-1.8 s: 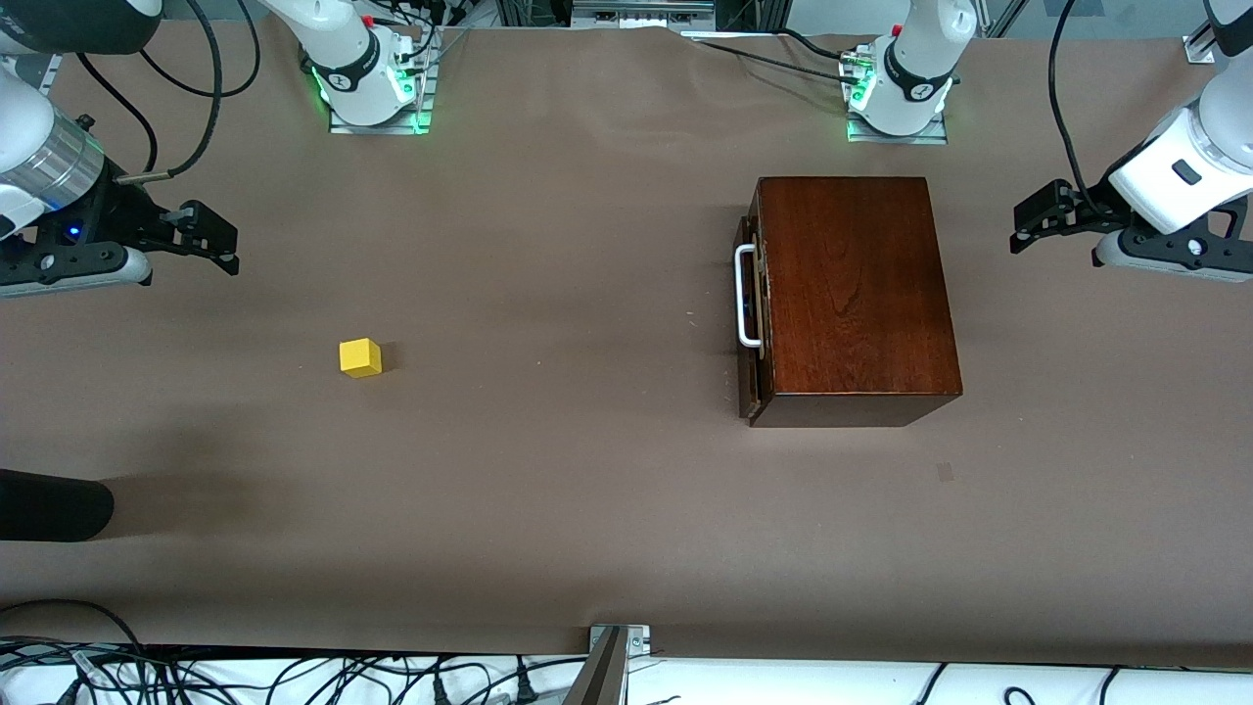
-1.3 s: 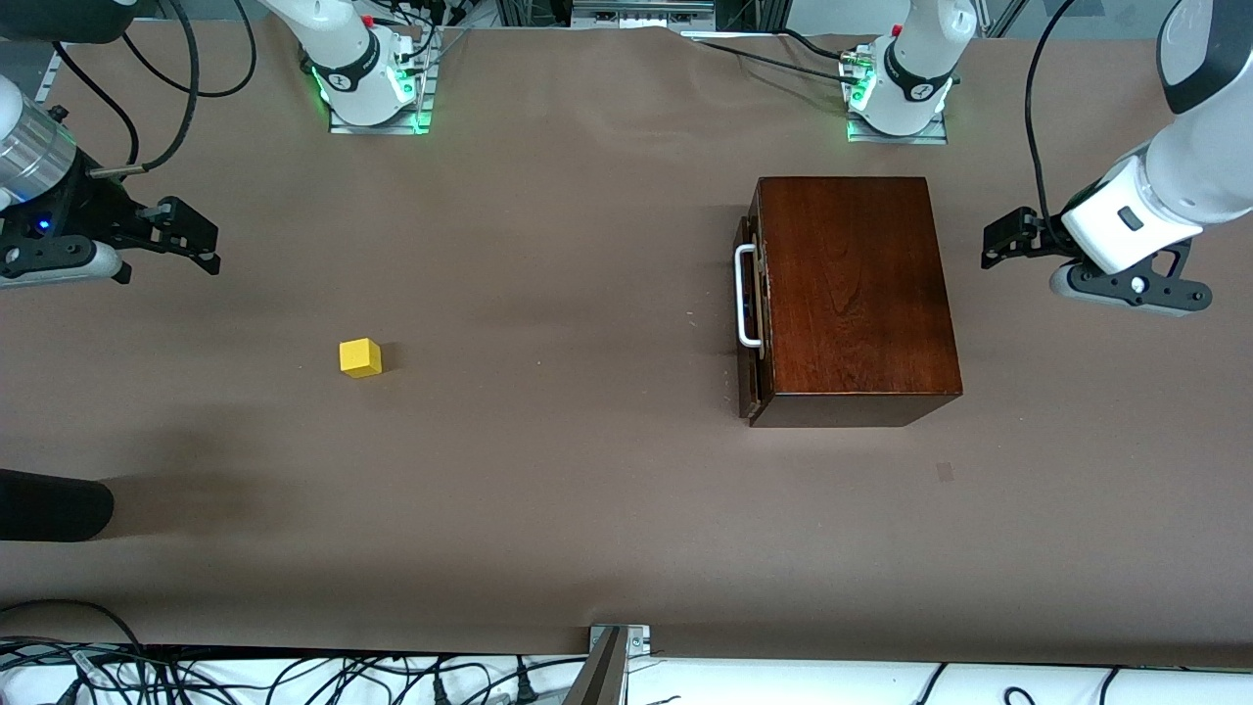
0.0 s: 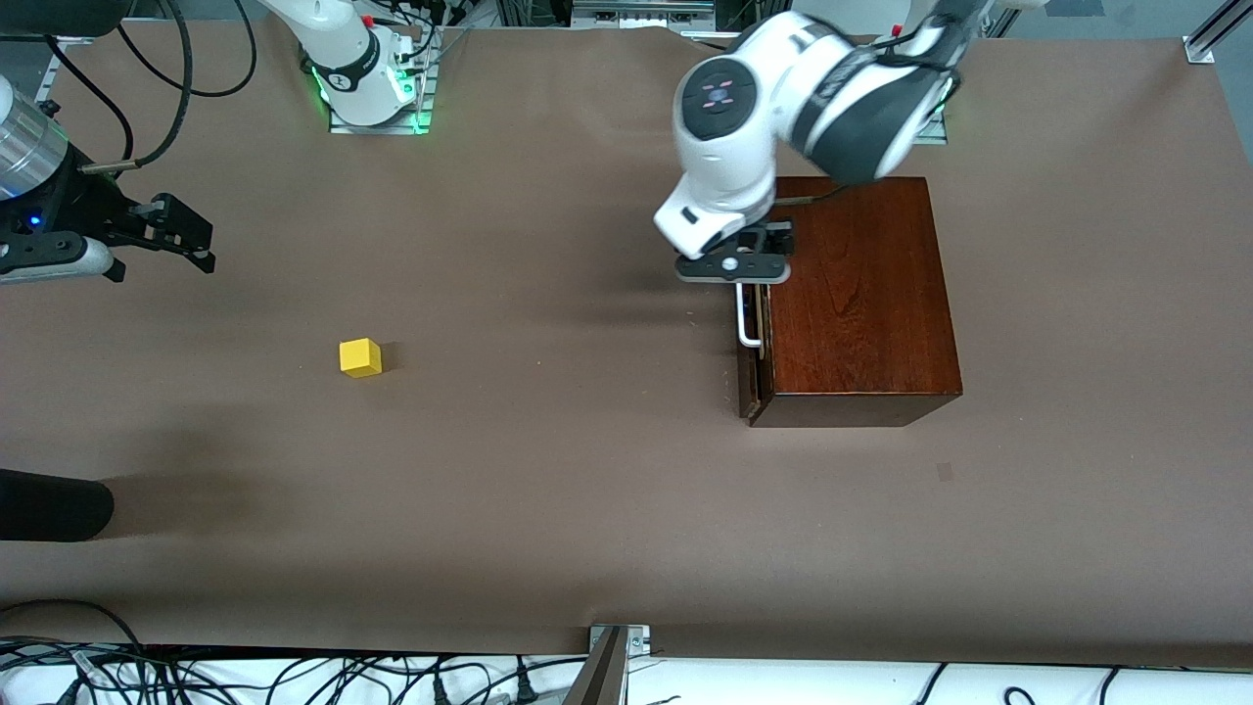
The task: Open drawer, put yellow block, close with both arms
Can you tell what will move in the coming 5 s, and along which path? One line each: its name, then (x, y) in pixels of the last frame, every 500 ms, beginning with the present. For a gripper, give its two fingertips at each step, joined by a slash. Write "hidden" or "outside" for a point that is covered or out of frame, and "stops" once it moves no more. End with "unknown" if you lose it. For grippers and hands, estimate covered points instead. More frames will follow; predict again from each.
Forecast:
wooden drawer with white handle: (838, 300) (838, 300) (838, 300) (837, 300) (817, 300) (797, 300) (777, 300) (764, 300) stops
robot's left gripper: (708, 250)/(772, 252) (689, 269)/(747, 268) (691, 277)/(746, 276) (691, 290)/(743, 287) (679, 292)/(731, 288) (653, 296)/(705, 289) (619, 296)/(671, 289) (611, 296)/(664, 289) (624, 285)/(678, 277) (652, 267)/(714, 266) (793, 293)/(869, 295)
robot's right gripper: (126, 274)/(208, 266) (125, 274)/(208, 266) (125, 274)/(208, 266) (125, 274)/(208, 266) (129, 274)/(211, 265) (136, 268)/(218, 259) (145, 263)/(225, 254) (156, 264)/(235, 254) (177, 273)/(252, 264) (206, 295)/(276, 286) (246, 313)/(309, 304)

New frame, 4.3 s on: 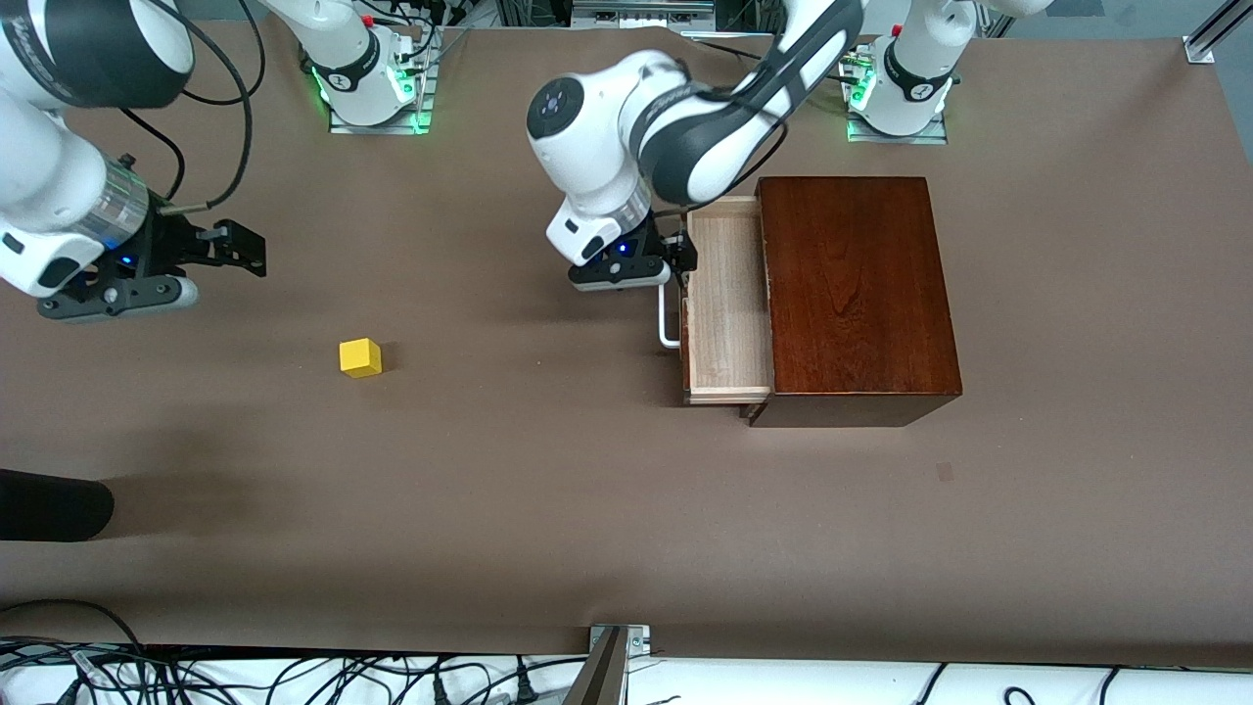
yellow block: (360, 356) (360, 356) (360, 356) (360, 357) (359, 358) (359, 359) (388, 349) (462, 323) (536, 296) (643, 237) (711, 224)
robot's left gripper: (629, 277)/(685, 273) (713, 277)/(783, 279) (872, 302)/(952, 308) (996, 307)/(1076, 313) (1002, 280)/(1080, 284) stops
robot's right gripper: (187, 280)/(260, 271) (230, 305)/(296, 296) (265, 320)/(325, 311) (298, 342)/(352, 334) (315, 357)/(367, 349) (330, 362)/(377, 354) (340, 367)/(370, 361) (332, 364)/(367, 354) (477, 321)/(507, 296) (645, 239)/(658, 211) (716, 237)/(719, 209)

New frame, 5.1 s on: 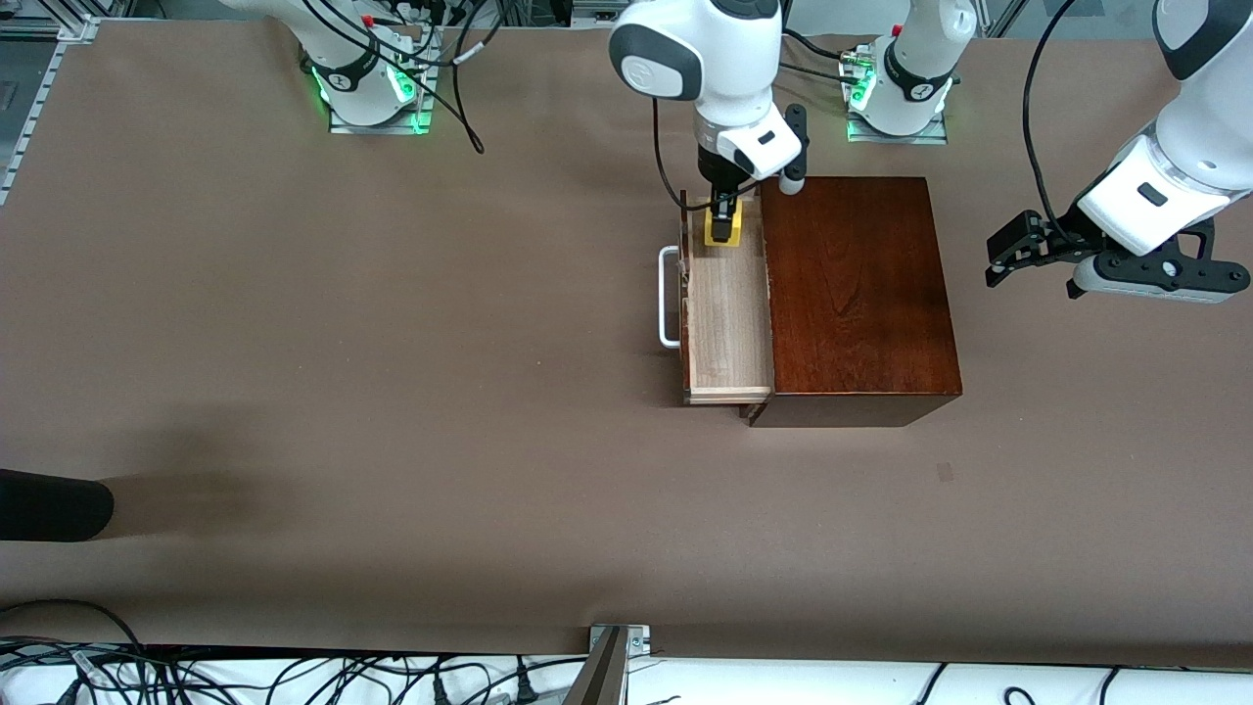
yellow block: (722, 225) (718, 239) (711, 251) (711, 263) stops
robot's left gripper: (995, 276)/(1073, 286) (995, 276)/(1073, 286) (995, 276)/(1073, 286) (995, 276)/(1073, 286) (995, 276)/(1073, 286) (995, 276)/(1073, 286) (990, 272)/(1068, 282) (863, 189)/(926, 224) (758, 120)/(804, 176) (722, 163)/(737, 229) (638, 197)/(636, 256)
robot's right gripper: (721, 240)/(723, 212) (716, 254)/(716, 227) (711, 264)/(710, 238) (709, 279)/(708, 253) (709, 285)/(709, 249) (697, 295)/(703, 248) (523, 337)/(567, 282) (317, 327)/(392, 274) (185, 246)/(268, 208) (123, 223)/(210, 194) (112, 251)/(200, 224)

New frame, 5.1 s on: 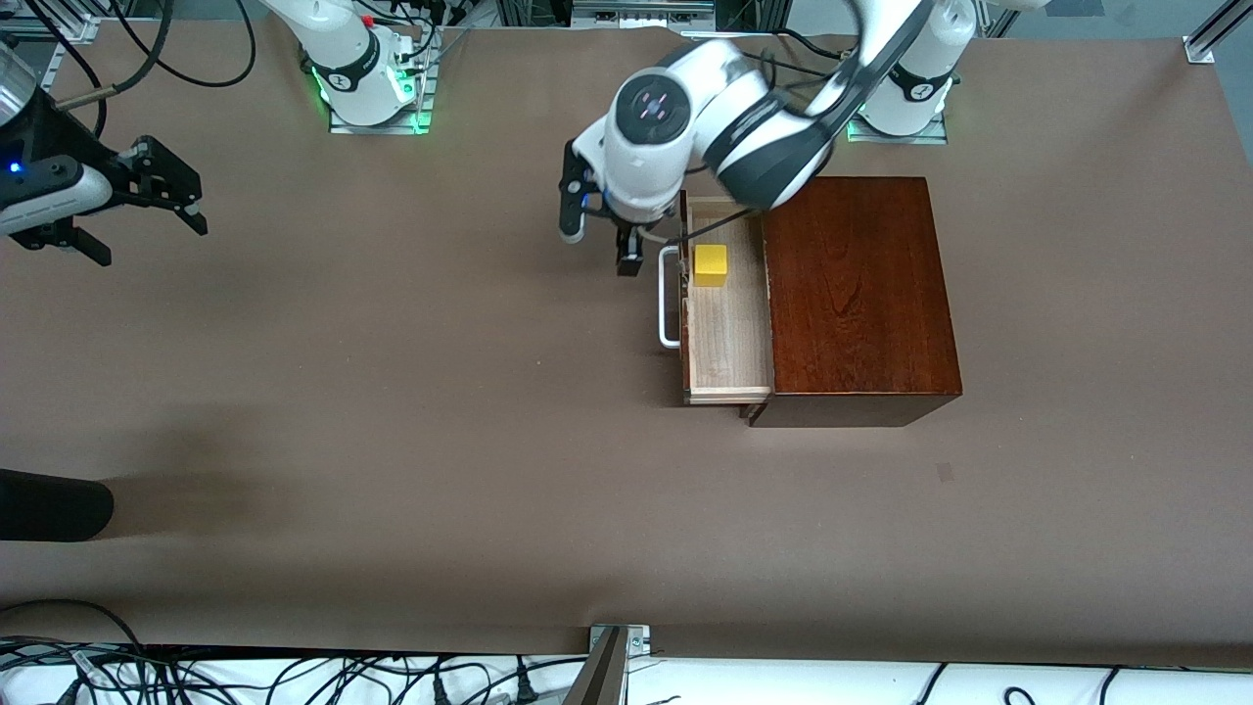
yellow block: (711, 264) (711, 264) (725, 264) (744, 264) hidden hidden hidden hidden hidden hidden hidden
wooden drawer with white handle: (762, 300) (762, 300) (780, 300) (801, 300) (829, 300) stops
robot's left gripper: (631, 209)/(628, 266) (654, 252)/(649, 304) (678, 257)/(675, 311) (696, 256)/(696, 310) (730, 266)/(733, 321) (733, 269)/(738, 324) (746, 251)/(765, 309) (862, 274)/(913, 330) (996, 282)/(1071, 322) (1019, 267)/(1099, 271) (1015, 251)/(1094, 253)

